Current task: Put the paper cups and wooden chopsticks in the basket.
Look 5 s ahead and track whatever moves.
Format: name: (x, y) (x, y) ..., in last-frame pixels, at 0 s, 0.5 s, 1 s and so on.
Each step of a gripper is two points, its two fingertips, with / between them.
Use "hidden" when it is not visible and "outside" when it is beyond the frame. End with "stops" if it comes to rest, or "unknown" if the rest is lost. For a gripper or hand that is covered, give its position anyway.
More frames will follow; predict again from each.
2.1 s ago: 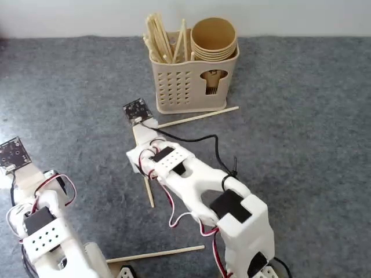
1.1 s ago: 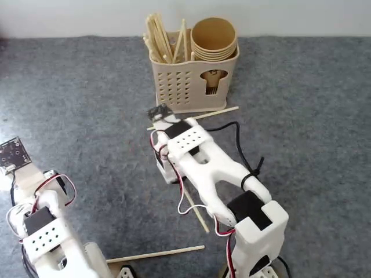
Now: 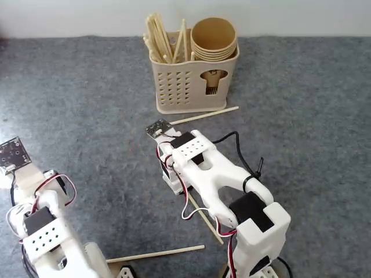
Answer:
wooden chopstick: (194, 202) (182, 159) (176, 117) (172, 84) (173, 38) (182, 30) (174, 46) (169, 58) stops
right gripper: (187, 196)/(192, 193) (174, 150)/(179, 148) (170, 108)/(176, 107) (168, 74)/(175, 73) (170, 32)/(179, 33) (180, 18)/(188, 18) (176, 59)/(187, 58) (175, 112)/(188, 109) (181, 199)/(192, 190) (182, 232)/(191, 221) (180, 238)/(188, 227)

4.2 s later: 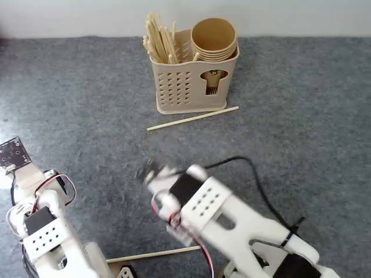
wooden chopstick: (155, 254) (154, 253) (154, 252) (153, 251) (153, 251) (153, 251) (153, 251) (153, 251) (150, 244) (157, 225) (187, 207)
right gripper: (183, 228)/(193, 218) (181, 234)/(190, 223) (179, 240)/(186, 229) (177, 246)/(183, 235) (175, 249)/(180, 237) (172, 252)/(176, 240) (169, 255)/(173, 243) (172, 254)/(175, 243) (178, 249)/(181, 241) (188, 239)/(191, 234) (208, 225)/(212, 221)

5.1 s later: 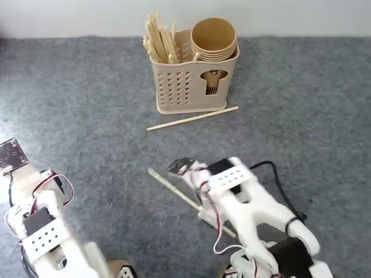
wooden chopstick: (192, 203) (195, 200) (197, 197) hidden hidden hidden (180, 51) (179, 25) (176, 41) (172, 54) (171, 57)
right gripper: (212, 222)/(216, 218) (202, 210)/(206, 206) (192, 199)/(197, 194) (182, 191)/(187, 187) (181, 183)/(185, 179) (173, 127)/(179, 124) (171, 38)/(180, 35) (168, 0)/(177, 0) (171, 36)/(182, 35) (174, 78)/(186, 74) (176, 127)/(189, 119)

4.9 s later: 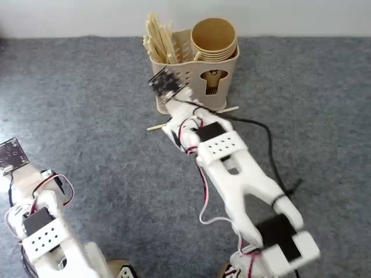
wooden chopstick: (193, 118) (193, 121) (194, 123) (194, 126) (185, 132) (177, 138) hidden hidden (177, 23) (171, 41) (167, 56)
left gripper: (49, 189)/(53, 186) (49, 188)/(54, 186) (50, 188)/(54, 185) (50, 188)/(55, 185) (50, 188)/(55, 185) (50, 188)/(55, 185) (50, 188)/(55, 185) (50, 188)/(55, 185) (50, 188)/(55, 185) (51, 185)/(56, 182) (56, 182)/(61, 179)
right gripper: (177, 127)/(190, 119) (173, 128)/(183, 121) (168, 130)/(175, 123) (164, 131)/(168, 126) (162, 133)/(167, 127) (161, 134)/(165, 129) (166, 74)/(172, 72) (172, 0)/(181, 0) (167, 0)/(176, 0) (178, 23)/(185, 23) (191, 55)/(197, 53)

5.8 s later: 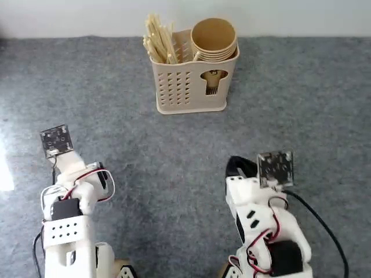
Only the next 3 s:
left gripper: (88, 176)/(93, 174) (82, 163)/(88, 160) (115, 167)/(120, 166) (116, 179)/(121, 179) (117, 192)/(122, 192) stops
right gripper: (231, 158)/(237, 156) (239, 175)/(244, 174) (237, 191)/(242, 189) (239, 196)/(244, 195) (241, 201)/(246, 200) stops

